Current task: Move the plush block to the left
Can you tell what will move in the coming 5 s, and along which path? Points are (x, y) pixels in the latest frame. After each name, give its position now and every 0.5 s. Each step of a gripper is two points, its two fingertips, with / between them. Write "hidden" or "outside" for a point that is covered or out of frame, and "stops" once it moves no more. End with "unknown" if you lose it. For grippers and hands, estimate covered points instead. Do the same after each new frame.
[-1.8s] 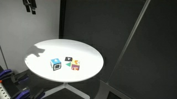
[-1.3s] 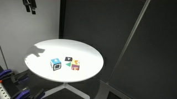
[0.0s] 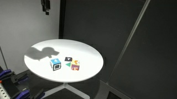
gripper: (47, 15)/(44, 12) (55, 17)/(55, 14) (63, 22)/(64, 19) (64, 28)/(63, 25) (65, 32)/(62, 28) (65, 32)/(62, 28) (66, 34)/(63, 30) (65, 40)/(62, 36) (62, 48)/(59, 44) (59, 55)/(55, 51) (58, 58)/(54, 54)

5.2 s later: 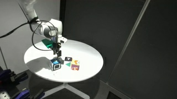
blue and black plush block: (56, 64) (56, 64) (56, 64) (55, 65) (55, 65) (56, 65) (56, 63) (57, 57) (56, 53) (53, 50) (51, 47)
gripper: (58, 59)/(55, 55) (59, 61)/(55, 57) (59, 62)/(55, 58) (59, 63)/(55, 59) (59, 64)/(56, 60) (58, 64)/(56, 61) (58, 62)/(57, 61) (59, 56)/(59, 56) (57, 50)/(57, 49) (55, 46)/(55, 46) (52, 44)/(52, 44)

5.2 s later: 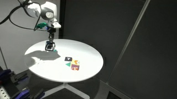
blue and black plush block: (50, 46) (49, 46) (47, 46) (45, 46) (40, 46) (35, 50) (34, 53) (34, 54) stops
gripper: (52, 45)/(52, 44) (52, 45)/(52, 44) (50, 45)/(50, 44) (47, 44)/(47, 44) (41, 45)/(42, 44) (37, 48)/(37, 48) (35, 52)/(35, 51) (34, 53)/(35, 52) (34, 53)/(36, 50) (35, 52)/(35, 49) (37, 51)/(35, 49)

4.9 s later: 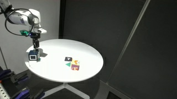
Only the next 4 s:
gripper: (37, 51)/(35, 49) (39, 49)/(36, 46) (38, 44)/(33, 42) (34, 41)/(29, 38) (31, 38)/(27, 35) (28, 35)/(24, 32) (26, 32)/(22, 29) (23, 29)/(21, 26) (24, 29)/(22, 25)

